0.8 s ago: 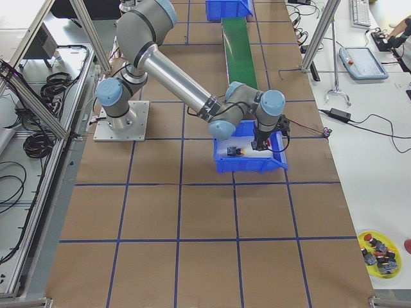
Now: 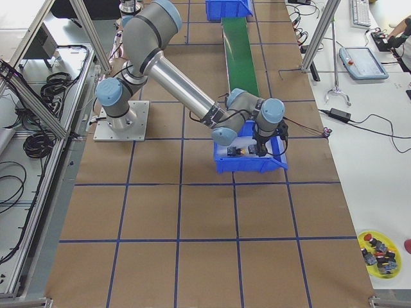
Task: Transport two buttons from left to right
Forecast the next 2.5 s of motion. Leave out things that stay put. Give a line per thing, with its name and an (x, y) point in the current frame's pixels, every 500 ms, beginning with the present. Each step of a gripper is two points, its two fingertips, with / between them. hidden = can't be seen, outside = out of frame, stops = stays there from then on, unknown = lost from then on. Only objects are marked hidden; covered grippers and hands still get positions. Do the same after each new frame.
robot's right gripper: (255, 139)/(259, 154) (261, 119)/(265, 137) (254, 65)/(257, 80) (238, 39)/(239, 51) (228, 37)/(228, 49) (227, 36)/(227, 49)

